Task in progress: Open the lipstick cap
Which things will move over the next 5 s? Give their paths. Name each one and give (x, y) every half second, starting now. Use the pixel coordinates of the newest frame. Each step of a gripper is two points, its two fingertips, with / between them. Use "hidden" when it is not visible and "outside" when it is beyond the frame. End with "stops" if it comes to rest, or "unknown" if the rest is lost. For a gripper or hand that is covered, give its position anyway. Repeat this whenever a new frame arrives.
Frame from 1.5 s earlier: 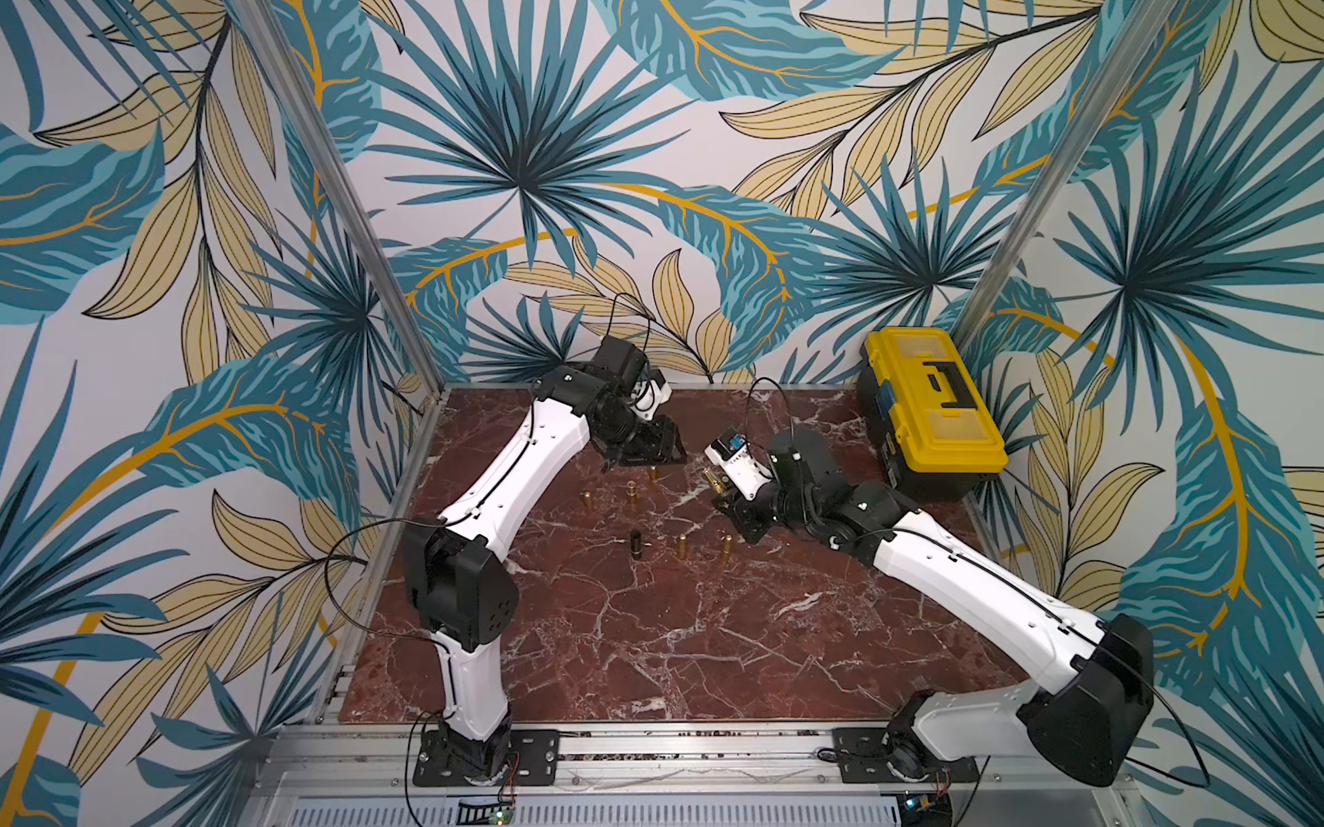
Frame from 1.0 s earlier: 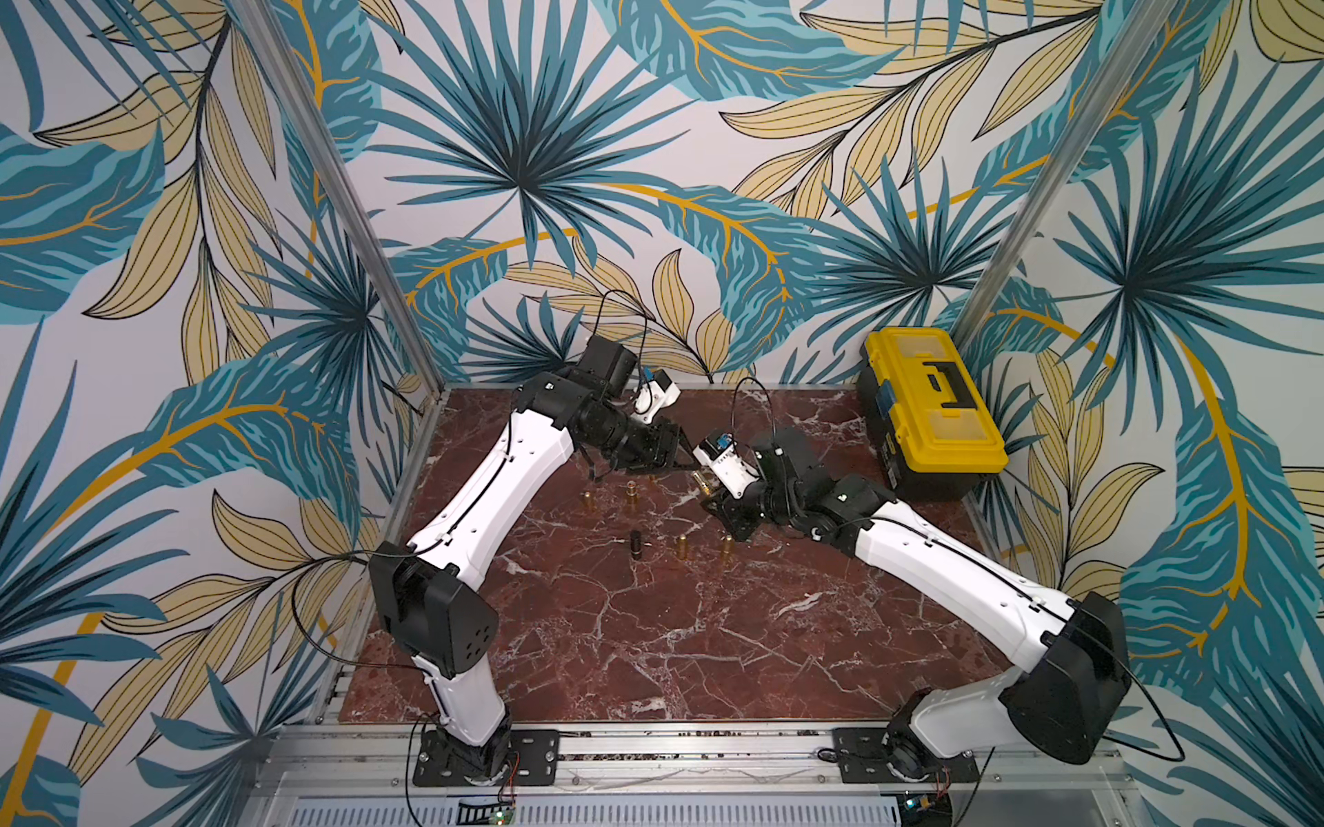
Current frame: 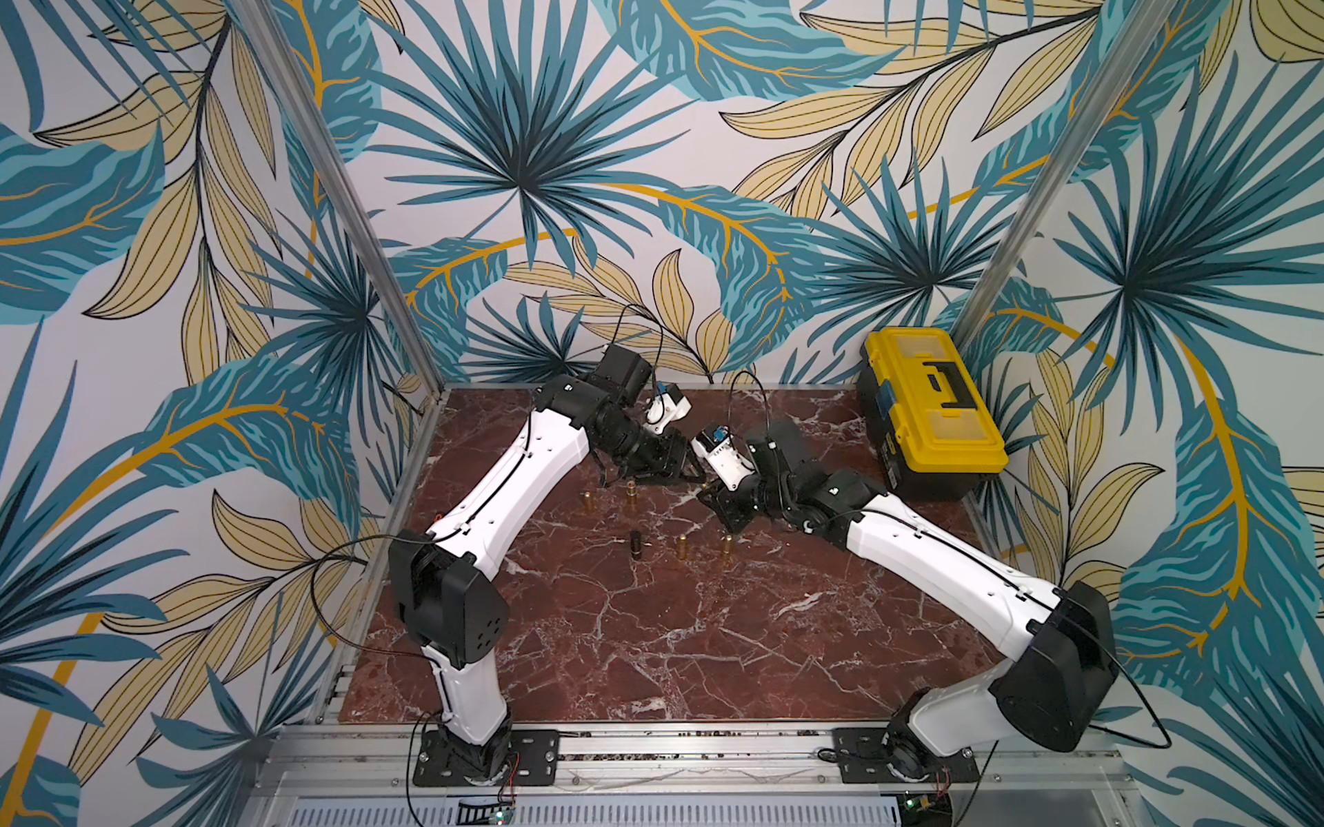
robot's left gripper: (685, 482)/(705, 479) (686, 476)/(704, 472) (690, 468)/(705, 465) (687, 471)/(702, 467) (681, 471)/(704, 464) (665, 451)/(683, 443) (668, 463)/(688, 452) (676, 465)/(692, 456) (674, 468)/(691, 459) (684, 471)/(697, 465) (687, 470)/(693, 467)

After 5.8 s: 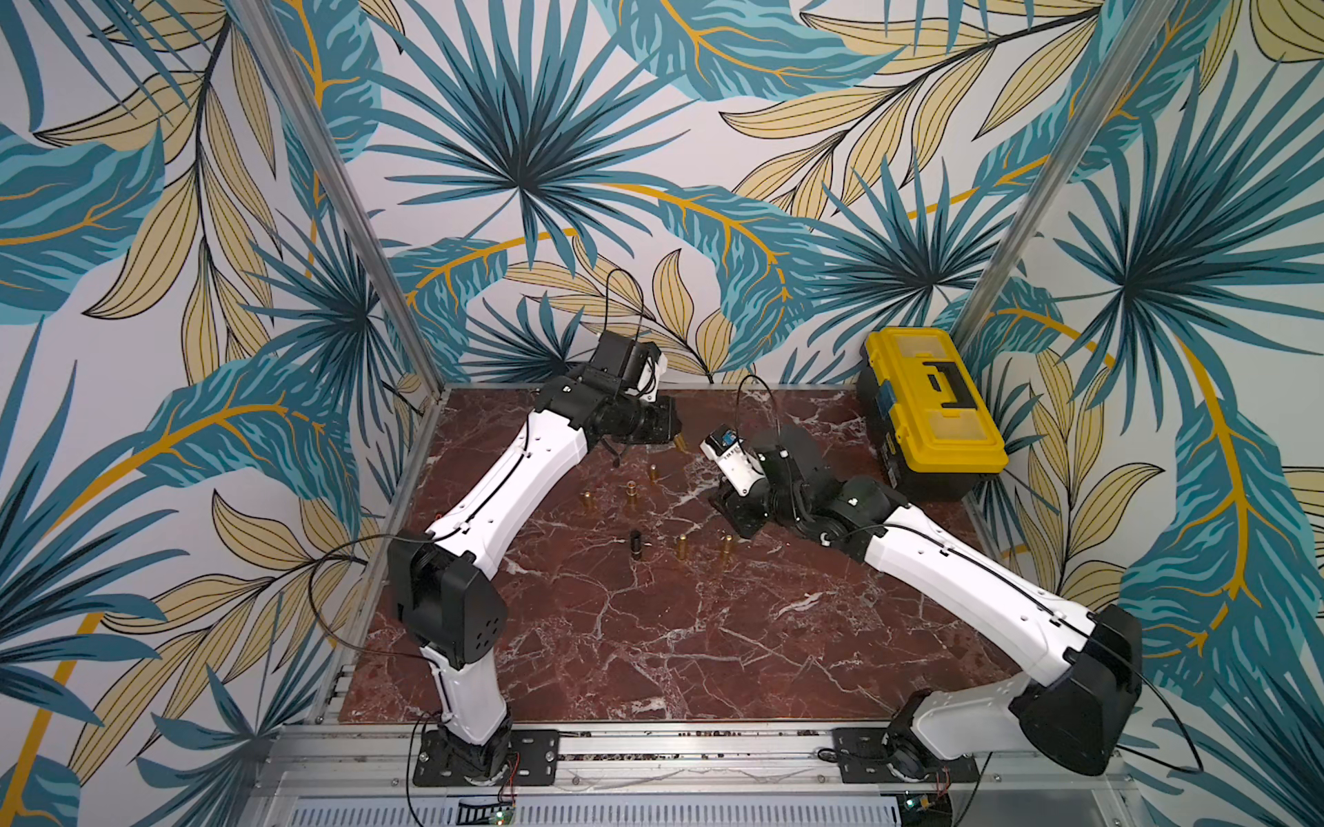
gold lipstick piece: (679, 440) hidden hidden hidden (681, 480) stops
robot's left gripper: (672, 429)/(680, 429) (680, 447)/(686, 448) (683, 465)/(689, 467) (679, 474)/(686, 476) (679, 471)/(685, 473) (672, 478)/(687, 481) (671, 478)/(691, 482) (691, 437)/(715, 440) (715, 445)/(743, 450) (714, 481)/(740, 487) (714, 478)/(736, 484)
robot's right gripper: (711, 500)/(727, 485) (729, 502)/(746, 486) (736, 510)/(753, 495) (738, 513)/(755, 498) (738, 513)/(755, 497) (736, 514)/(753, 499) (736, 514)/(753, 499) (746, 507)/(764, 491) (763, 500)/(782, 485) (772, 500)/(791, 485) (774, 503)/(792, 489)

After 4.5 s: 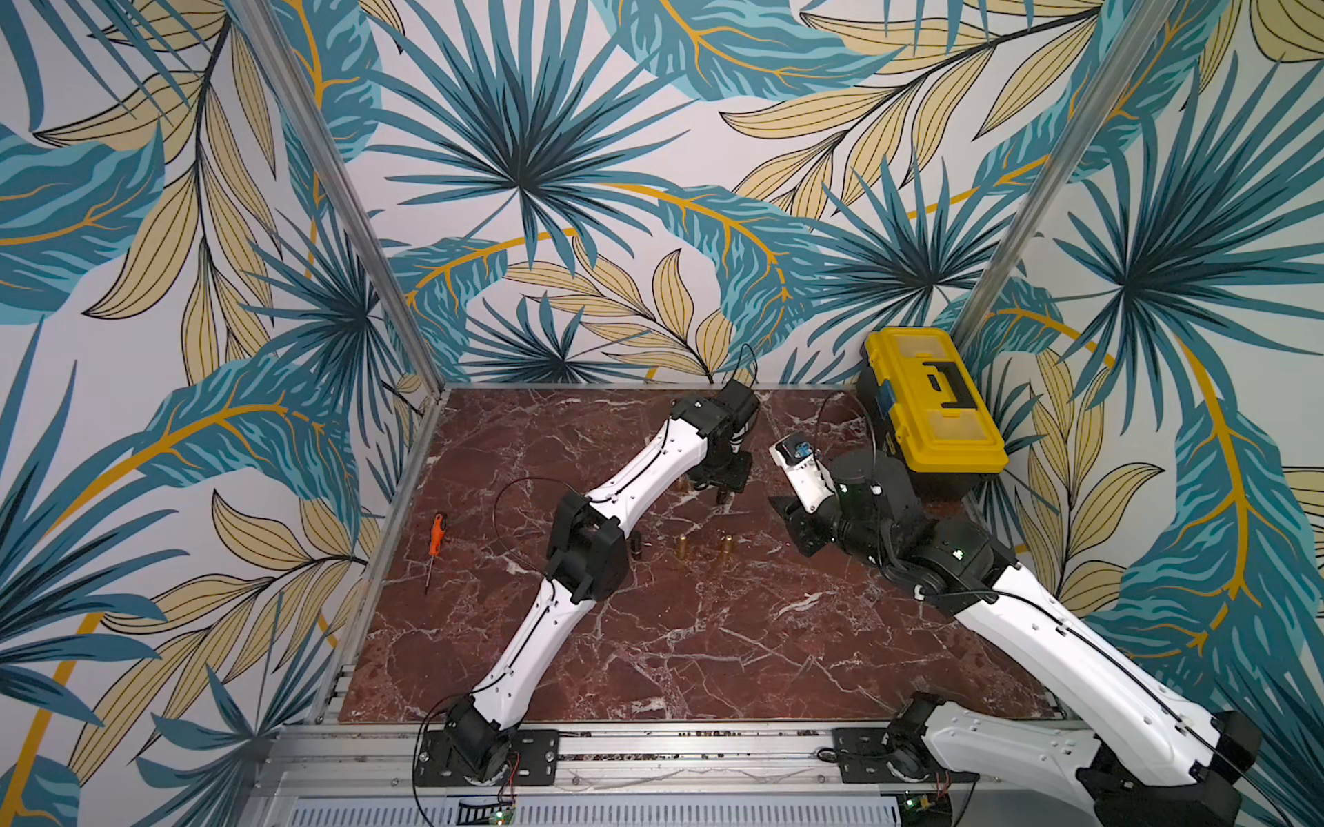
robot's left gripper: (714, 481)/(740, 487) (714, 478)/(736, 484) (720, 477)/(736, 482) (720, 478)/(738, 483) (722, 481)/(737, 484) (723, 484)/(733, 487) (721, 486)/(729, 488) (718, 443)/(727, 443) (727, 468)/(735, 466) stops
robot's right gripper: (772, 500)/(791, 485) (774, 503)/(792, 489) (773, 504)/(791, 489) (773, 504)/(791, 490) (772, 505)/(789, 490) (772, 505)/(789, 490) (771, 508)/(789, 493) (751, 518)/(770, 500) (732, 509)/(748, 491) stops

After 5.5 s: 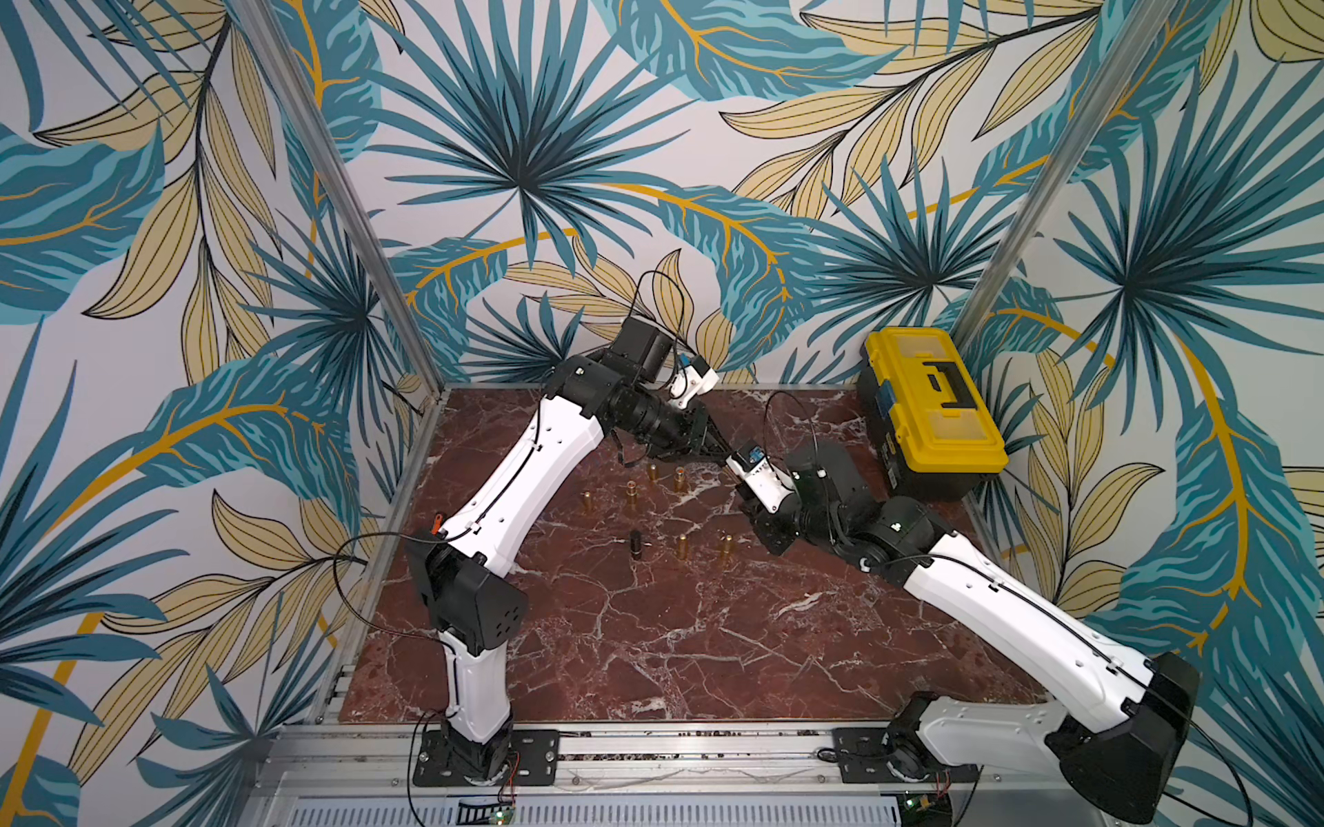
black lipstick cap: (745, 473) (770, 481) (793, 488) (802, 490) (804, 487) (794, 472) (785, 455) (791, 449) (788, 460) (782, 477) (770, 487)
black and copper lipstick body: (737, 463) (726, 463) (719, 461) (727, 453) (731, 438) (718, 415) (702, 412) (704, 423) (705, 429) (700, 441) (701, 447)
robot's left gripper: (721, 457)/(729, 455) (711, 427)/(719, 425) (713, 454)/(721, 453) (718, 446)/(726, 444) (728, 434)/(735, 431) (708, 404)/(714, 400) (692, 401)/(697, 397) (695, 409)/(700, 404) (696, 421)/(702, 417) (689, 431)/(695, 427) (691, 439)/(698, 435)
robot's right gripper: (742, 506)/(749, 499) (769, 503)/(777, 496) (789, 498)/(798, 491) (795, 505)/(804, 498) (792, 501)/(801, 495) (779, 483)/(788, 478) (764, 466)/(773, 462) (773, 462)/(782, 460) (771, 471)/(780, 469) (777, 489)/(786, 489) (766, 501)/(774, 501)

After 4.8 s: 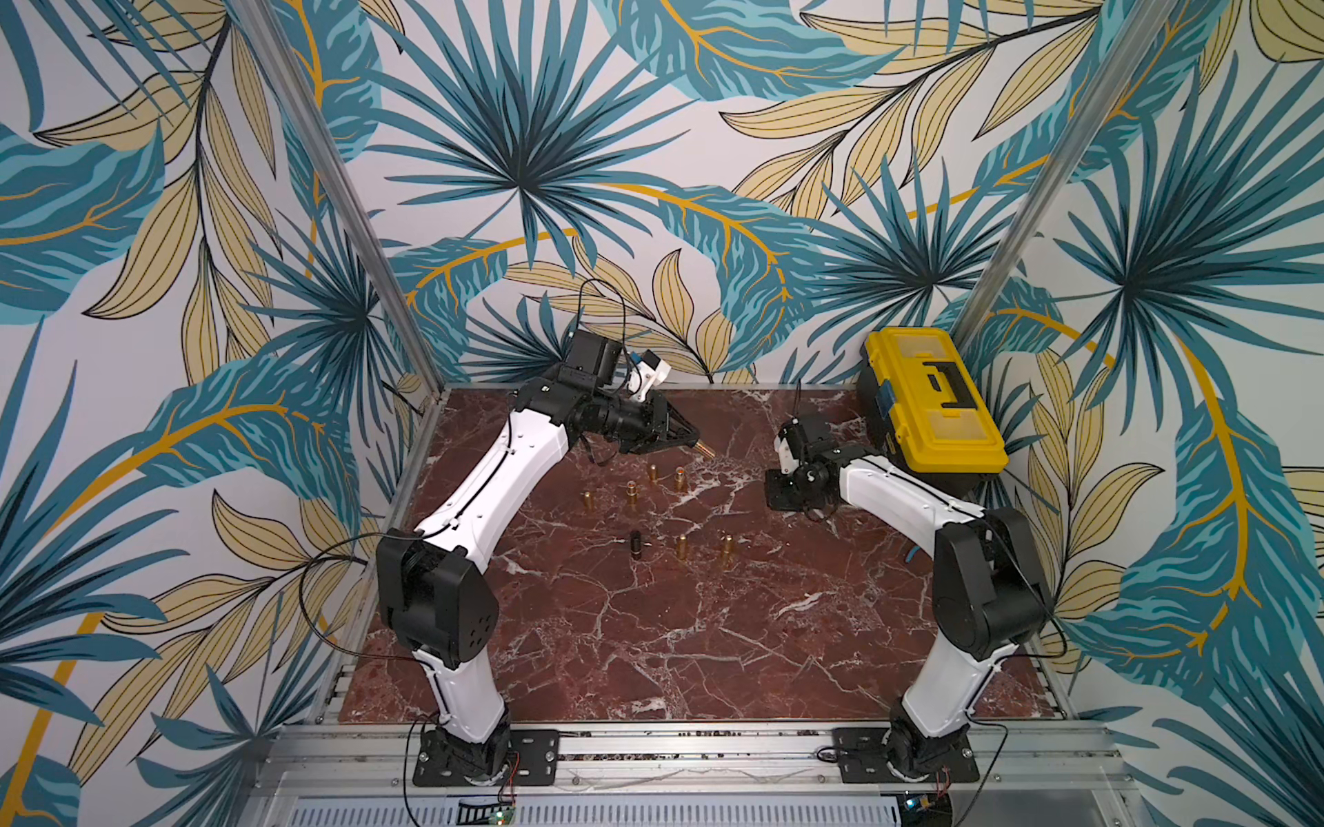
black lipstick cap: (772, 484) (768, 492) (770, 498) (777, 502) stops
black and copper lipstick body: (701, 447) (701, 447) (699, 451) (703, 450) (712, 442) (720, 426) (714, 416) stops
robot's left gripper: (691, 438)/(697, 435) (691, 436)/(697, 433) (689, 443)/(696, 439) (689, 443)/(695, 439) (704, 432)/(708, 426) (709, 420)/(712, 414) (700, 409)/(703, 403) stops
robot's right gripper: (769, 498)/(777, 498) (765, 507)/(773, 508) (764, 514)/(777, 515) (774, 505)/(791, 506) (759, 466)/(776, 466) (735, 436)/(740, 439) (739, 428)/(738, 429) (729, 423)/(727, 426) stops

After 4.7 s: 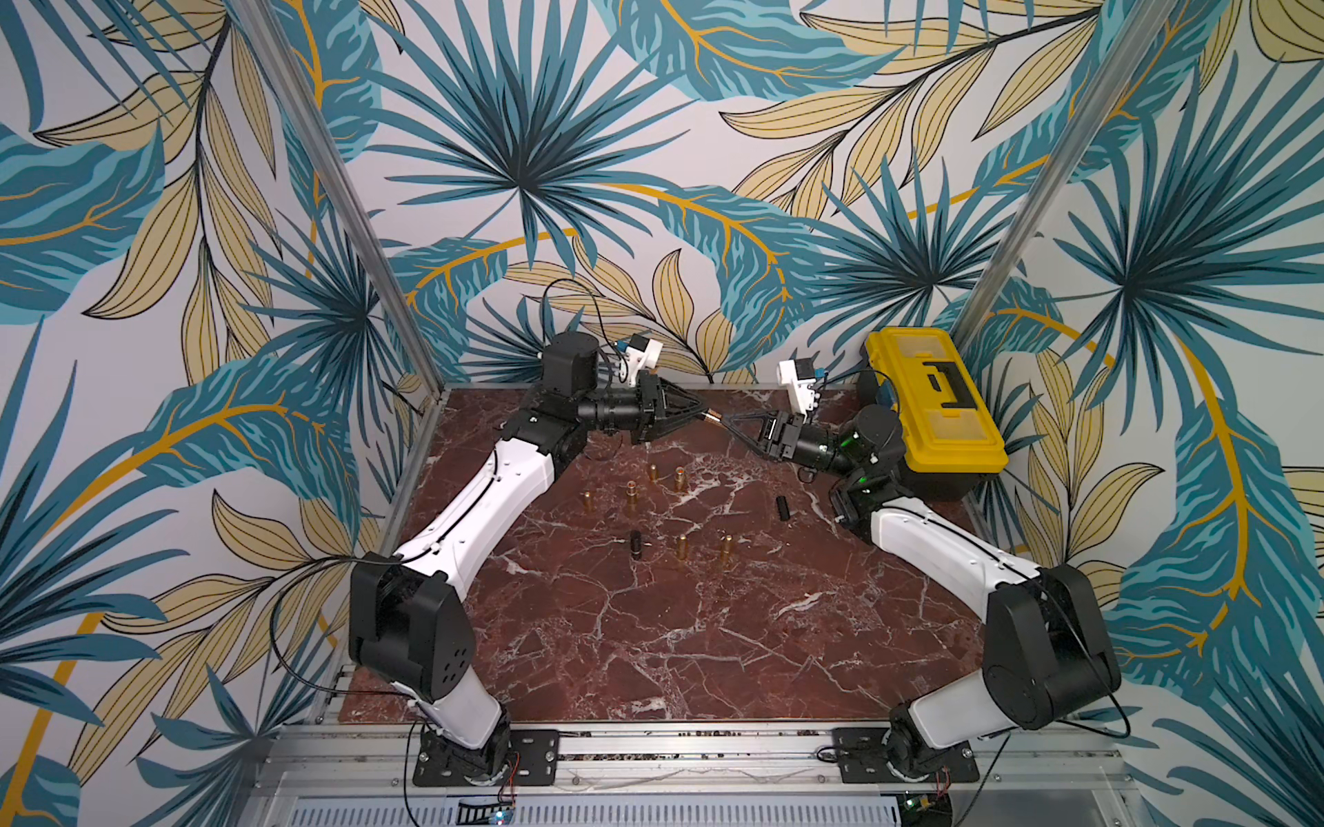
black and copper lipstick body: (710, 416) (710, 416) (708, 416) (703, 419) (700, 423) (717, 420) (737, 447) (740, 465) (737, 477) (730, 495) (727, 498)
robot's left gripper: (703, 410)/(706, 404) (703, 411)/(706, 405) (703, 410)/(706, 405) (699, 414)/(704, 408) (693, 417)/(700, 407) (657, 407)/(665, 396) (647, 418)/(660, 410) (634, 458)/(657, 459) (618, 477)/(643, 478) (621, 490)/(645, 491) (621, 497)/(645, 498)
robot's right gripper: (723, 418)/(722, 419) (721, 419)/(720, 420) (720, 419)/(719, 420) (715, 423)/(714, 424) (712, 427)/(712, 429) (729, 426)/(731, 427) (750, 447)/(754, 448) (762, 450)/(768, 449) (744, 469)/(749, 467) (735, 487)/(741, 485) (731, 492)/(737, 490)

